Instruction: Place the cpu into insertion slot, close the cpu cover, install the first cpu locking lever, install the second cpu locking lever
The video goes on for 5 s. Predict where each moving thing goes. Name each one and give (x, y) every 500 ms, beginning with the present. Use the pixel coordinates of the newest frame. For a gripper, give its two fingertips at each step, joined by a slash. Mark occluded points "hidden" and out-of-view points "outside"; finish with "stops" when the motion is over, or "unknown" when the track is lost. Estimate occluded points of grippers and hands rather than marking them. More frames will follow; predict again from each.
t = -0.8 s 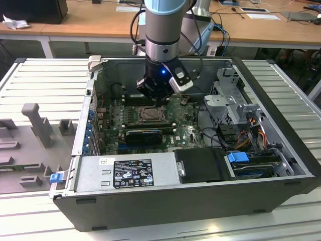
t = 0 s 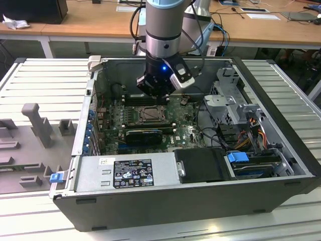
gripper: (159, 105)/(158, 105) (159, 108)/(159, 108) (160, 112)/(159, 112) (159, 113)/(159, 114) (159, 117)/(159, 117) (153, 117)/(153, 117) (148, 118)/(148, 118) (147, 119)/(147, 119) (145, 119)/(144, 119) (143, 118)/(142, 118) (142, 121)/(142, 121)

